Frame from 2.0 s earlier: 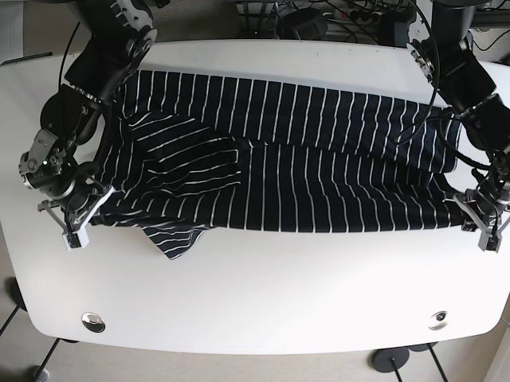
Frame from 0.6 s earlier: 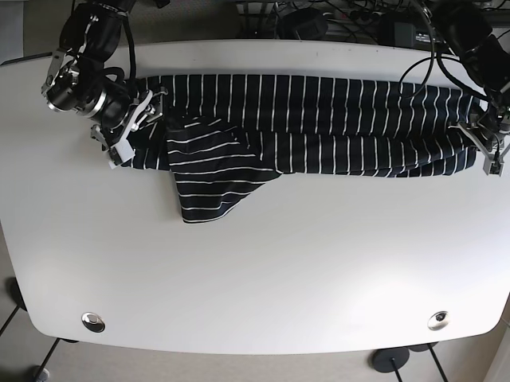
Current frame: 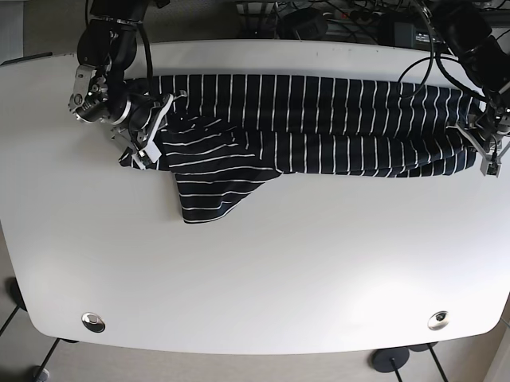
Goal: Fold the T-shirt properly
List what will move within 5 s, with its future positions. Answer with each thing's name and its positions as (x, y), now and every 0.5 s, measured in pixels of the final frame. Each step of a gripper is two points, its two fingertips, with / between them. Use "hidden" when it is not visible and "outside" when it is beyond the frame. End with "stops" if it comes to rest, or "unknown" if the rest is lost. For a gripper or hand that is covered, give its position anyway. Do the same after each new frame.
navy striped T-shirt: (285, 131) (285, 134) (285, 119) (285, 105) (285, 105) (284, 113) (281, 128) (276, 135) (272, 142) (273, 139) (275, 137)
robot's left gripper: (474, 154)/(472, 153) (480, 181)/(478, 181) (491, 193)/(490, 193) (487, 145)/(485, 144) (508, 172)/(486, 168) (454, 145)/(446, 143) (442, 154)/(434, 153) stops
robot's right gripper: (178, 131)/(175, 132) (142, 185)/(140, 186) (127, 159)/(125, 160) (135, 104)/(134, 104) (134, 126)/(99, 142) (162, 102)/(158, 104) (142, 152)/(138, 153) (164, 205)/(136, 208) (172, 203)/(171, 203) (145, 151)/(144, 151) (155, 137)/(123, 150)

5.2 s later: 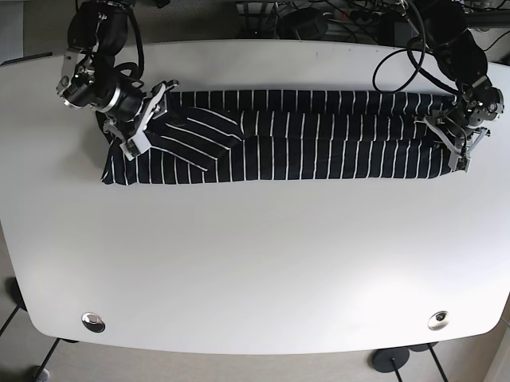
navy striped T-shirt: (275, 137) (277, 142) (277, 142) (277, 142) (264, 145) (241, 146) (237, 146) (237, 146) (238, 147) (240, 148) (253, 151)
robot's left gripper: (443, 151)/(435, 149) (477, 162)/(455, 161) (481, 127)/(460, 133) (449, 133)/(445, 133) (385, 158)/(381, 156) (318, 165)/(304, 156) (311, 201)/(289, 190) (372, 153)/(370, 152) (371, 154)/(369, 153) (368, 153)/(366, 152) (347, 157)/(346, 156)
robot's right gripper: (181, 126)/(164, 134) (180, 129)/(171, 132) (180, 128)/(171, 132) (180, 128)/(171, 131) (180, 128)/(172, 131) (182, 129)/(173, 132) (182, 129)/(173, 132) (118, 176)/(91, 175) (131, 153)/(112, 145) (135, 152)/(132, 151) (174, 176)/(170, 178)

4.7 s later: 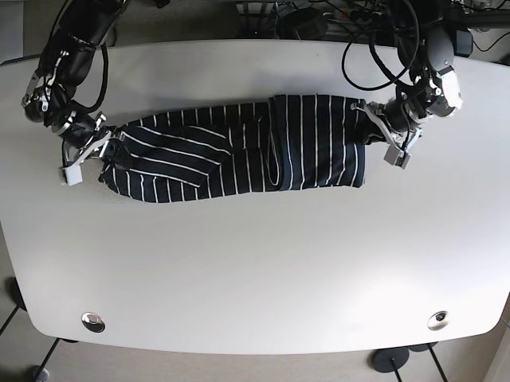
navy striped T-shirt: (241, 149) (261, 152) (280, 155) (284, 151) (284, 151) (284, 152) (284, 153) (285, 154) (289, 154) (292, 154) (294, 151)
robot's left gripper: (360, 148)/(358, 148) (343, 159)/(341, 159) (343, 159)/(341, 159) (384, 184)/(382, 183) (468, 152)/(467, 152) (436, 157)/(434, 157) (383, 182)/(381, 182) (398, 216)/(397, 215) (342, 154)/(340, 153) (360, 186)/(358, 185) (364, 240)/(363, 239)
robot's right gripper: (126, 167)/(123, 167) (232, 163)/(228, 166) (307, 156)/(304, 159) (308, 142)/(272, 179) (337, 119)/(318, 141) (350, 181)/(330, 199) (300, 179)/(293, 182) (292, 212)/(285, 216) (221, 220)/(213, 222) (218, 190)/(211, 193) (222, 151)/(217, 153)

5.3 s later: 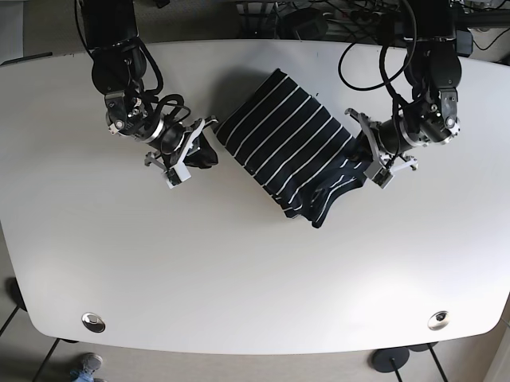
navy striped T-shirt: (295, 148) (296, 167) (297, 170) (313, 172) (468, 148) (507, 143) stops
grey T-shirt: hidden hidden hidden hidden hidden hidden hidden hidden (261, 254) (277, 180) (277, 180)
robot's left gripper: (353, 164)/(351, 162) (336, 206)/(335, 205) (336, 239)/(311, 229) (316, 189)/(291, 179) (493, 158)/(473, 153) outside/(496, 190) (377, 204)/(353, 187) (345, 148)/(315, 139) (349, 102)/(318, 93) (356, 134)/(320, 125) (409, 140)/(370, 139)
robot's right gripper: (213, 164)/(208, 166) (239, 137)/(235, 140) (226, 153)/(222, 155) (206, 162)/(202, 164) (213, 167)/(208, 169) (221, 160)/(216, 162) (164, 165)/(159, 167) (147, 115)/(142, 116) (157, 114)/(152, 115) (244, 154)/(214, 173) (308, 177)/(281, 204)

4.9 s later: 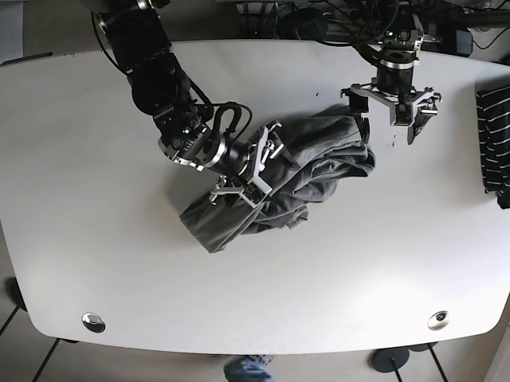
navy striped T-shirt: (508, 145) (508, 145) (508, 145) (508, 145) (508, 145) (508, 145) (508, 145) (508, 145) (508, 148) (505, 240) (506, 293)
grey T-shirt: (277, 180) (277, 180) (277, 180) (280, 188) (293, 227) (307, 267) (300, 298) (279, 322) (269, 320) stops
robot's left gripper: (410, 140)/(370, 139) (408, 137)/(369, 136) (405, 132)/(367, 130) (405, 133)/(367, 132) (406, 133)/(367, 132) (404, 142)/(365, 143) (413, 184)/(374, 185) (376, 256)/(341, 251) (333, 268)/(300, 257) (314, 255)/(283, 245) (306, 258)/(301, 257)
robot's right gripper: (295, 171)/(268, 198) (338, 167)/(316, 194) (320, 165)/(300, 193) (303, 168)/(281, 194) (307, 182)/(305, 185) (319, 327)/(315, 331) outside outside outside outside outside

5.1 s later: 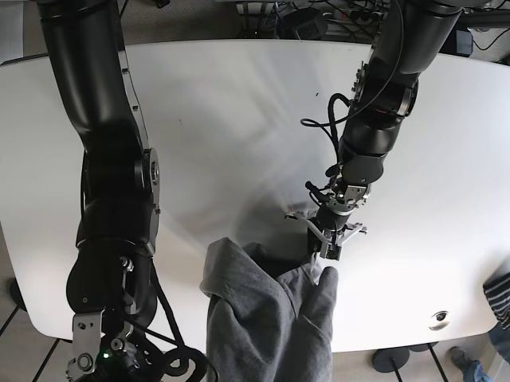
grey T-shirt: (271, 320) (268, 315) (232, 289) (215, 260) (204, 231) (195, 208) (241, 199) (279, 156) (277, 155) stops
robot's left gripper: (315, 258)/(314, 258) (382, 299)/(380, 299) (474, 316)/(472, 316) (416, 250)/(393, 247) (353, 285)/(332, 281) (246, 236)/(216, 218) (287, 202)/(282, 200) (344, 165)/(316, 156) (434, 210)/(406, 213) (422, 214)/(398, 221) (398, 224)/(397, 224)
robot's right gripper: outside outside outside (143, 273)/(139, 273) (163, 147)/(159, 148) (158, 133)/(155, 134) (157, 142)/(153, 144) (157, 149)/(154, 151) (157, 154)/(153, 155) (157, 153)/(153, 154) (161, 153)/(158, 154)

